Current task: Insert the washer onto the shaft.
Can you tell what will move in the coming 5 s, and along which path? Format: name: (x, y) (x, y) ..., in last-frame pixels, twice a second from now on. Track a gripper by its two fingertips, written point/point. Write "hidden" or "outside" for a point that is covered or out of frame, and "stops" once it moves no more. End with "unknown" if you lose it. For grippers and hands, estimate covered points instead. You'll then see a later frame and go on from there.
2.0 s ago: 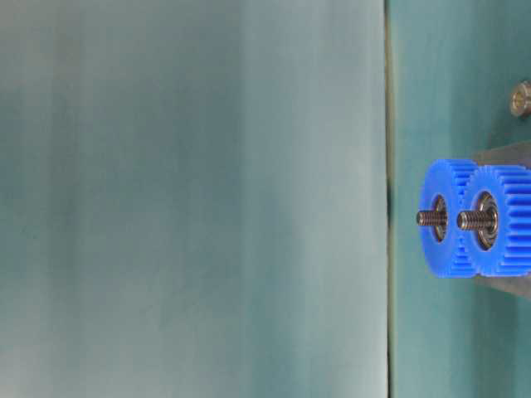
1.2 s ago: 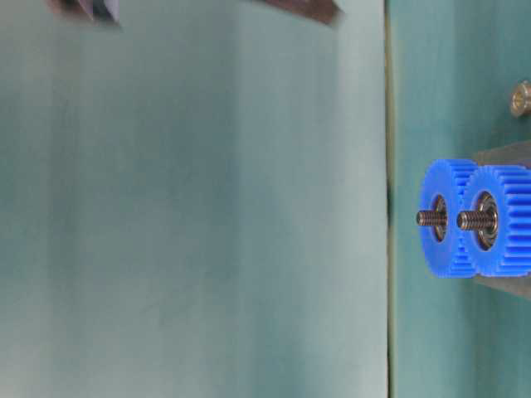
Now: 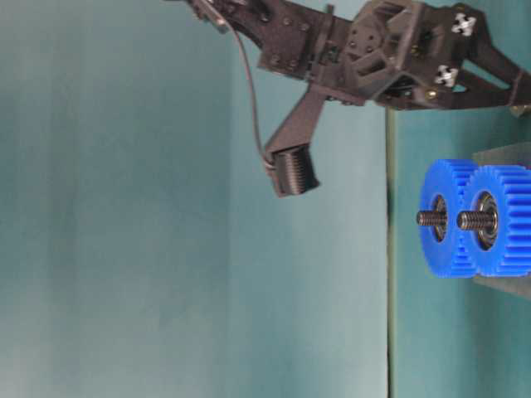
metal washer: (522, 99) (522, 99) (522, 99) (472, 110) (447, 155) (422, 201) (418, 217) (428, 218) (437, 218) stops
black robot gripper: (529, 95)/(526, 97) (529, 100)/(528, 100) (529, 99)/(529, 100) (483, 108)/(478, 108) (457, 155)/(452, 155) (432, 203)/(427, 203) (429, 217)/(424, 217) (439, 217)/(434, 216) (427, 192)/(421, 191) (397, 134)/(388, 135) (463, 106)/(459, 108)

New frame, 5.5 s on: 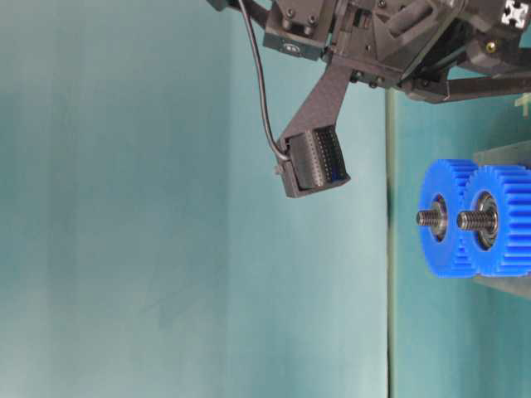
metal washer: hidden hidden hidden hidden (408, 182) (437, 211) (457, 215) (461, 218) (466, 220) (479, 220) (485, 220)
black robot gripper: (529, 77)/(529, 81) (529, 83)/(529, 86) (529, 86)/(529, 87) (529, 59)/(529, 62) (419, 179)/(414, 179) (450, 210)/(444, 210) (472, 216)/(466, 215) (477, 219)/(470, 218) (481, 221)/(473, 220) (482, 202)/(468, 203) (445, 164)/(431, 165)

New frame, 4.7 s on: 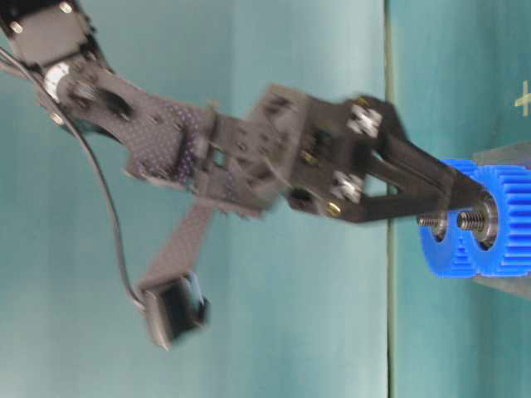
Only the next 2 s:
black robot gripper: (483, 193)/(465, 194) (420, 144)/(409, 146) (370, 106)/(364, 108) (342, 76)/(339, 77) (327, 47)/(324, 48)

